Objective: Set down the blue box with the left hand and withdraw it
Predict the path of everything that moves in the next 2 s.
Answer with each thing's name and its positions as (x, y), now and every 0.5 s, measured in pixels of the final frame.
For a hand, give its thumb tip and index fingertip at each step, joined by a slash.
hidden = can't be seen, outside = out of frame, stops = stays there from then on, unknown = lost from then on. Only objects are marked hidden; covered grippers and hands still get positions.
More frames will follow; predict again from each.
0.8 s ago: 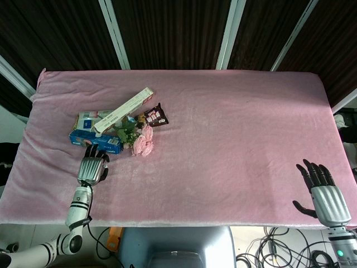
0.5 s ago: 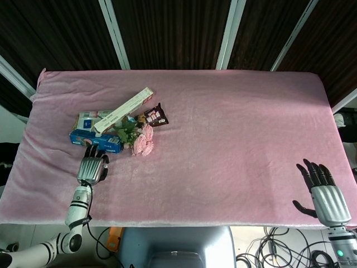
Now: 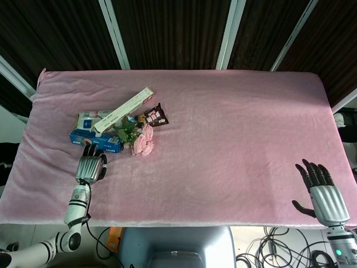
left hand: (102, 159)/(105, 164) (105, 161)/(106, 161) (107, 165)/(108, 153) (95, 174)/(98, 147) (79, 183)/(80, 154)

